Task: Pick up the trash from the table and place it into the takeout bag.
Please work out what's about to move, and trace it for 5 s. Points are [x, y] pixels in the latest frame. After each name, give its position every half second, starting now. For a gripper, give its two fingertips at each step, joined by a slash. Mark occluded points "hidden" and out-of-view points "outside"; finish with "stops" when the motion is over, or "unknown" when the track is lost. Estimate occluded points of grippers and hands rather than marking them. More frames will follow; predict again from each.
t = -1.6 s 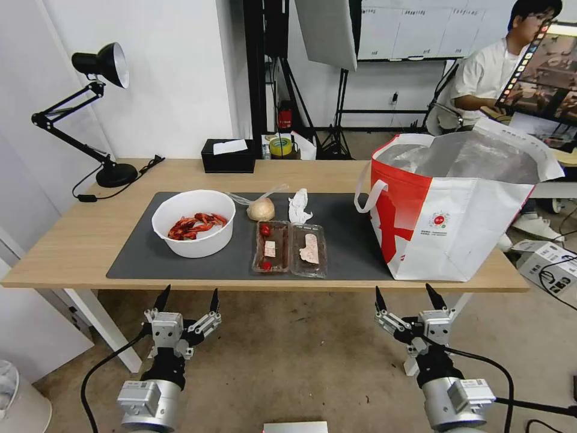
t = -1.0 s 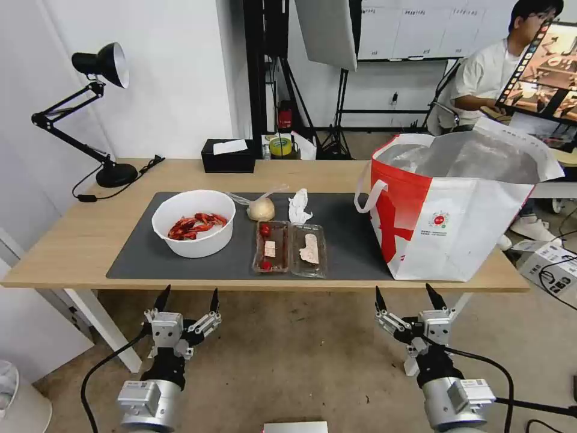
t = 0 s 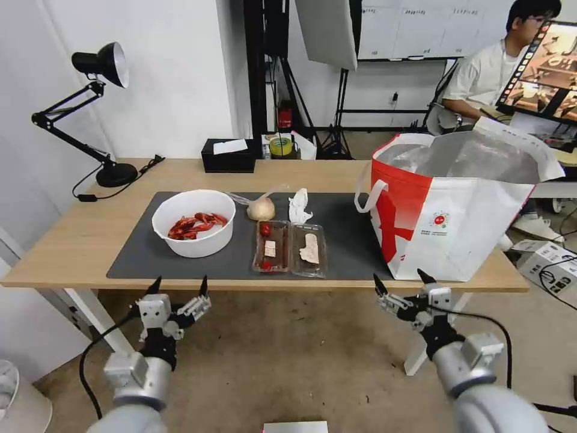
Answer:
robot's left gripper: [159, 280]/[206, 277] [155, 274]/[201, 268] [164, 275]/[209, 271] [162, 275]/[207, 271] [158, 275]/[204, 274] [157, 279]/[201, 279] [155, 282]/[199, 282] [153, 285]/[197, 284] [151, 287]/[196, 286] stops
robot's right gripper: [418, 272]/[375, 277] [397, 263]/[359, 270] [398, 261]/[360, 266] [368, 261]/[352, 242] [334, 271]/[329, 242] [316, 276]/[314, 245] [313, 281]/[312, 250] [310, 280]/[309, 249] [305, 280]/[304, 249] stops

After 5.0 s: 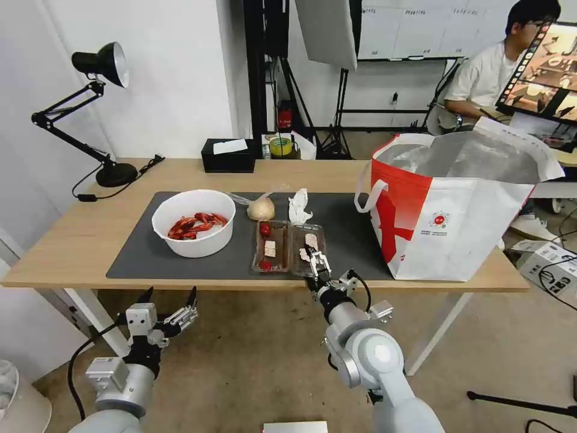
clear plastic clamshell food box: [289, 249] [287, 246] [284, 243] [279, 243] [273, 245] stops
robot's left gripper: [151, 290]/[195, 288] [150, 292]/[195, 290] [149, 292]/[194, 290] [144, 293]/[190, 290] [138, 293]/[186, 290] [138, 292]/[185, 288] [139, 292]/[186, 288] [144, 289]/[191, 287] [144, 288]/[191, 286] [146, 287]/[192, 286] [188, 263]/[224, 266]
robot's right gripper: [306, 278]/[304, 247] [308, 269]/[306, 238] [310, 254]/[306, 223] [292, 250]/[284, 220] [287, 252]/[270, 225] [303, 213]/[277, 202] [289, 190]/[272, 198] [267, 214]/[267, 214] [268, 220]/[268, 220] [268, 226]/[268, 226] [270, 218]/[270, 218]

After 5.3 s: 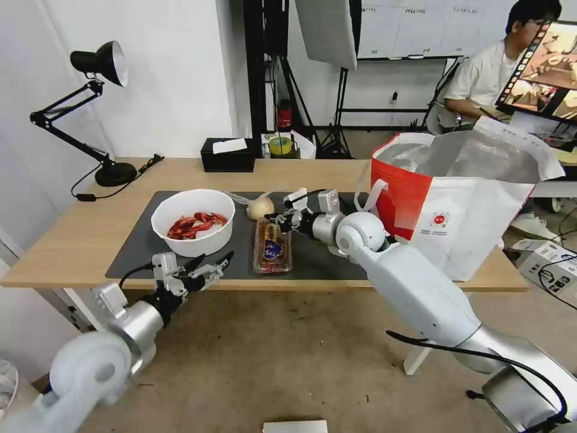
robot's left gripper: [203, 257]/[233, 253] [219, 259]/[240, 247] [233, 256]/[252, 242] [238, 262]/[260, 249] [242, 258]/[265, 245] [249, 257]/[271, 244] [254, 256]/[277, 243] [263, 254]/[274, 247] [267, 250]/[267, 250] stops
robot's right gripper: [267, 217]/[267, 217] [265, 219]/[265, 219] [268, 218]/[268, 218] [272, 217]/[272, 217] [270, 217]/[270, 218] [272, 218]/[272, 218] [272, 218]/[272, 218] [274, 219]/[274, 219] [274, 219]/[274, 219] [280, 206]/[280, 206] [327, 217]/[324, 218]

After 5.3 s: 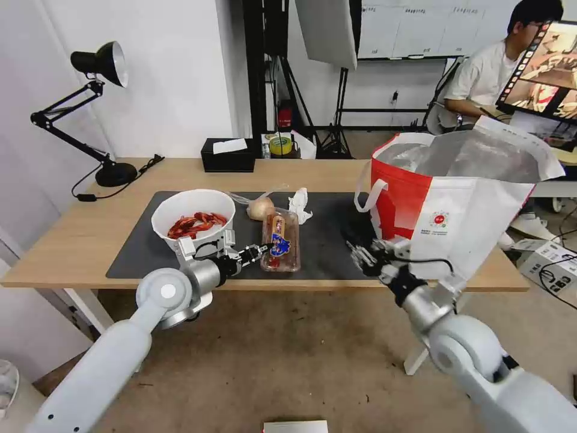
clear plastic clamshell food box: [280, 240] [284, 231] [305, 191] [326, 152] [384, 121] [423, 119] hidden hidden hidden hidden hidden
robot's left gripper: [272, 245]/[272, 245] [275, 237]/[275, 237] [278, 209]/[278, 209] [319, 153]/[319, 153] [386, 112]/[386, 111] [416, 126]/[416, 126] [428, 144]/[431, 144] [420, 139]/[450, 137] [337, 133]/[376, 131] [265, 170]/[297, 187] [199, 204]/[234, 220]
robot's right gripper: [357, 230]/[344, 234] [403, 257]/[369, 269] [412, 290]/[376, 301] [411, 301]/[375, 311] [409, 305]/[373, 315] [406, 310]/[370, 319] [404, 311]/[368, 320] [401, 311]/[366, 320] [396, 306]/[361, 316] [388, 301]/[353, 312] [392, 300]/[356, 311]

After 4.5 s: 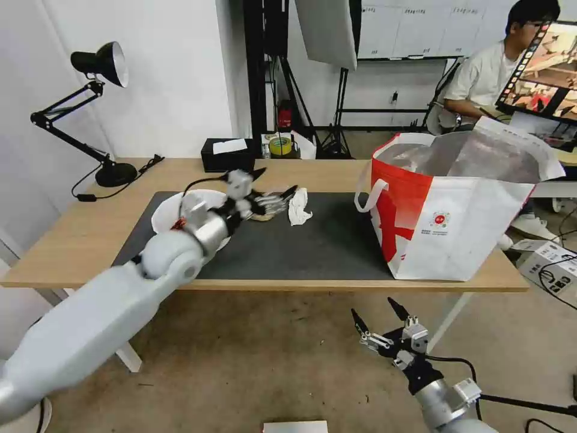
robot's left gripper: [265, 170]/[297, 187] [199, 204]/[234, 220] [151, 261]/[192, 270] [153, 281]/[194, 289] [153, 282]/[194, 289] [150, 277]/[191, 284] [149, 279]/[190, 285] [152, 284]/[192, 290] [150, 285]/[190, 291] [152, 286]/[192, 293] [152, 290]/[192, 295]
robot's right gripper: [388, 301]/[353, 312] [392, 300]/[356, 311] [390, 300]/[353, 309] [403, 299]/[364, 307] [392, 291]/[354, 301] [354, 243]/[320, 259] [328, 206]/[295, 215] [321, 201]/[289, 203] [316, 204]/[286, 208] [314, 208]/[287, 211] [308, 213]/[295, 214]

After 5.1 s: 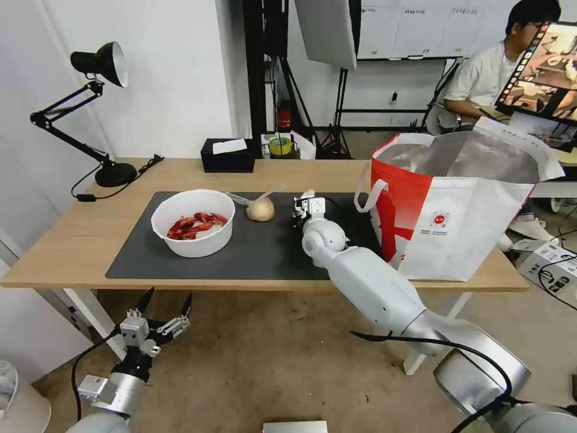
crumpled white tissue: [304, 205] [307, 194] [345, 145] [397, 112] [446, 108] [450, 115] [445, 120] hidden hidden hidden hidden
robot's left gripper: [152, 290]/[192, 295] [153, 288]/[193, 293] [156, 289]/[195, 294] [156, 289]/[196, 294] [157, 290]/[197, 296] [161, 290]/[201, 296] [161, 292]/[202, 299] [161, 292]/[201, 298] [161, 291]/[201, 297] [168, 291]/[209, 297] [168, 293]/[209, 300]
robot's right gripper: [306, 213]/[297, 214] [302, 201]/[302, 201] [316, 174]/[316, 174] [395, 122]/[395, 122] [436, 127]/[436, 127] [439, 136]/[437, 136] [451, 137]/[421, 134] [460, 137]/[409, 133] [416, 136]/[369, 140] [400, 192]/[358, 207] [409, 252]/[369, 264]

